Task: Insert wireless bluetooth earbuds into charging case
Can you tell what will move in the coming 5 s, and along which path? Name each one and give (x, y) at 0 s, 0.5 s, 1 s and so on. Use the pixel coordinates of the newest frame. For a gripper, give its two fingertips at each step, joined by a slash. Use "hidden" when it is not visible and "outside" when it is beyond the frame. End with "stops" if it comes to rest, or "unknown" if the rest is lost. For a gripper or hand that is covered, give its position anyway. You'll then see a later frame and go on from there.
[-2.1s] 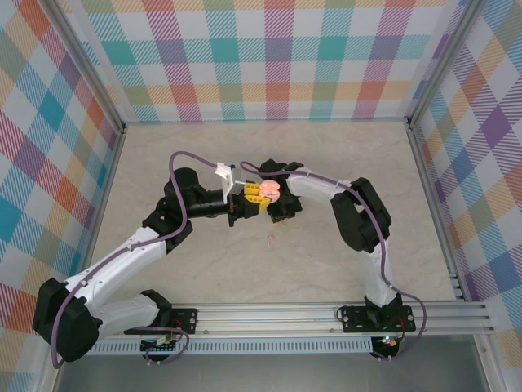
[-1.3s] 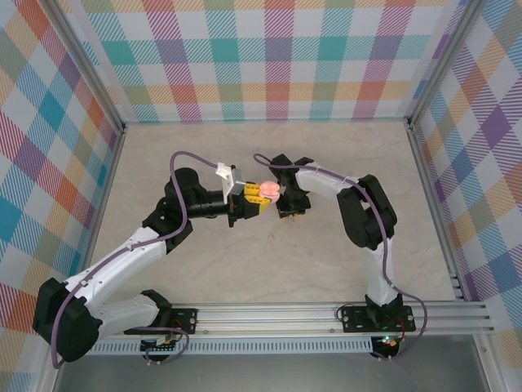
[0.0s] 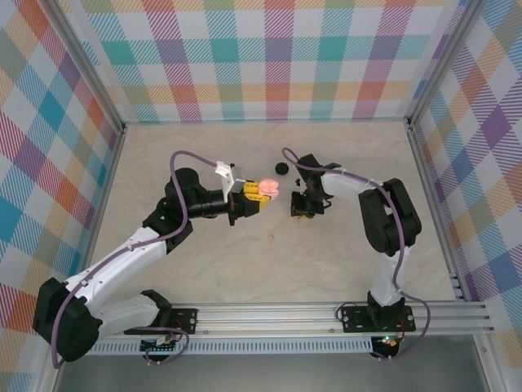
pink round charging case: (268, 189) (265, 183) (263, 178) (265, 178) (269, 180) (270, 179) (272, 179) (273, 178) stops
pink wireless earbud: (299, 220) (295, 202) (292, 185) (292, 176) (289, 171) (282, 173) (275, 174) stops
robot's left gripper: (267, 191)/(268, 196) (262, 183)/(265, 187) (259, 178)/(263, 181) (263, 181)/(266, 184) (268, 180)/(271, 184) (270, 184)/(273, 188) (271, 181)/(274, 185) (273, 180)/(275, 185) stops
robot's right gripper: (297, 214)/(301, 214) (295, 198)/(298, 199) (294, 178)/(297, 180) (295, 168)/(298, 169) (289, 162)/(292, 162) (280, 162)/(283, 161) stops

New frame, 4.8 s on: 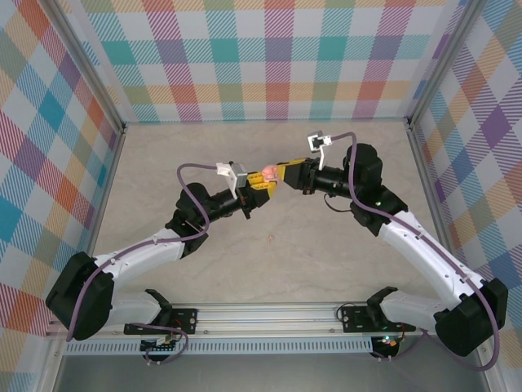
pink round charging case: (272, 175) (271, 174) (271, 175) (272, 176) (271, 179) (266, 183) (260, 184) stops
pink wireless earbud: (274, 173) (274, 172) (275, 173) (276, 173) (274, 174) (269, 178) (264, 179) stops
robot's left gripper: (271, 177)/(274, 181) (271, 175)/(274, 180) (272, 176)/(275, 181) (273, 179)/(275, 183) (270, 181)/(273, 185) (263, 186)/(266, 191) (257, 187)/(260, 192) stops
robot's right gripper: (280, 164)/(283, 162) (280, 165)/(283, 162) (279, 168)/(283, 166) (277, 172)/(284, 168) (290, 171)/(304, 166) (293, 189)/(310, 188) (276, 220)/(290, 220) (266, 230)/(278, 230) (265, 235)/(276, 234) (269, 236)/(277, 235) (276, 233)/(283, 231)

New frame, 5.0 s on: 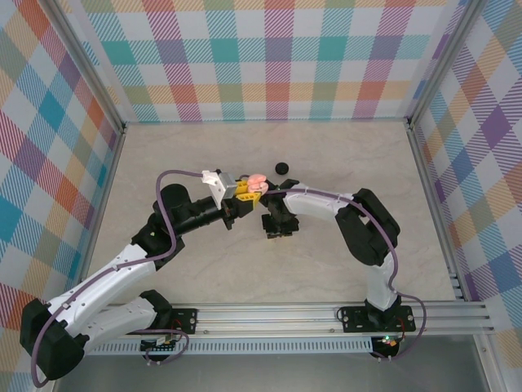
pink wireless earbud: (277, 239) (279, 237) (281, 235) (281, 235) (281, 235) (281, 235) (281, 235) (282, 235) (286, 230) (288, 216) (287, 196)
robot's right gripper: (276, 233)/(283, 231) (281, 227)/(290, 225) (278, 228)/(289, 227) (279, 230)/(290, 230) (281, 229)/(291, 229) (281, 227)/(290, 227) (281, 227)/(289, 227) (282, 227)/(287, 227) (285, 225)/(291, 225) (291, 210)/(296, 212) (290, 183)/(294, 185)

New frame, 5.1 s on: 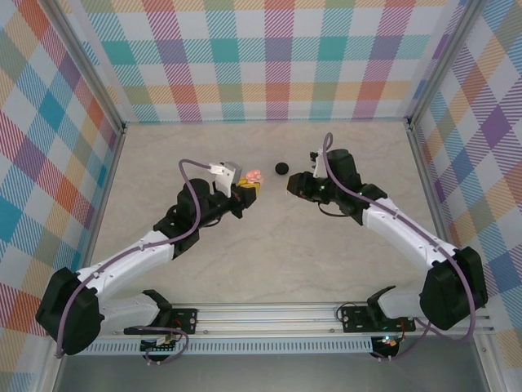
pink round charging case: (254, 178) (263, 184) (272, 189) (276, 185) (277, 182) stops
pink wireless earbud: (257, 173) (266, 180) (277, 185) (280, 182) (281, 179) (281, 179) hidden hidden hidden hidden hidden
pink wireless earbud: (287, 192) (283, 178) (281, 176) (278, 176) (276, 176) stops
robot's left gripper: (252, 180)/(256, 183) (261, 186)/(265, 189) (271, 190)/(273, 194) (276, 187)/(278, 191) (278, 183)/(280, 187) stops
robot's right gripper: (289, 181)/(294, 182) (287, 169)/(292, 169) (284, 165)/(288, 165) (281, 165)/(285, 164) (280, 166)/(284, 165) (280, 165)/(285, 164) (280, 164)/(285, 163) (280, 165)/(284, 164) stops

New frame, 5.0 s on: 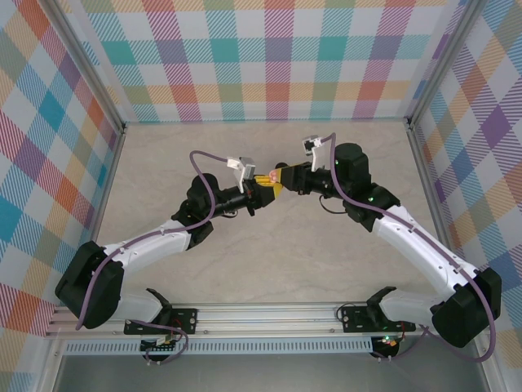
pink round charging case: (277, 178) (276, 180) (276, 182) (279, 188) (282, 192) (283, 195) (283, 195) (280, 189) (271, 184) (274, 190) (281, 190)
pink wireless earbud: hidden hidden (281, 178) (284, 183) (287, 188) (289, 189) hidden hidden hidden hidden hidden
pink wireless earbud: (273, 175) (272, 176) (272, 178) (275, 183) (278, 187) (280, 188) hidden hidden hidden hidden hidden
robot's left gripper: (278, 180)/(281, 184) (276, 183)/(279, 187) (275, 185)/(278, 189) (278, 189)/(279, 194) (281, 194)/(283, 199) (282, 195)/(284, 200) (283, 194)/(285, 199) (279, 188)/(282, 191) (268, 184)/(272, 184) (274, 192)/(278, 192) (281, 191)/(284, 190)
robot's right gripper: (279, 168)/(285, 166) (286, 169)/(297, 166) (304, 169)/(314, 168) (294, 177)/(301, 177) (287, 177)/(292, 176) (283, 178)/(287, 177) (285, 175)/(290, 174) (307, 175)/(314, 175) (315, 179)/(323, 180) stops

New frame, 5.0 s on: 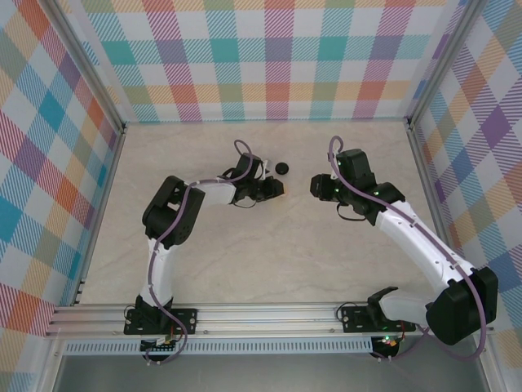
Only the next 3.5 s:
robot's left gripper: (281, 191)/(284, 190) (269, 190)/(284, 188) (243, 178)/(261, 179) (201, 181)/(223, 182) (169, 188)/(196, 189) (172, 194)/(199, 196) (170, 193)/(196, 194) (169, 191)/(196, 192)
robot's right gripper: (317, 181)/(325, 182) (320, 183)/(330, 184) (337, 182)/(350, 183) (361, 186)/(378, 188) (365, 193)/(386, 197) (358, 188)/(380, 191) (354, 186)/(376, 187) (347, 189)/(375, 189)

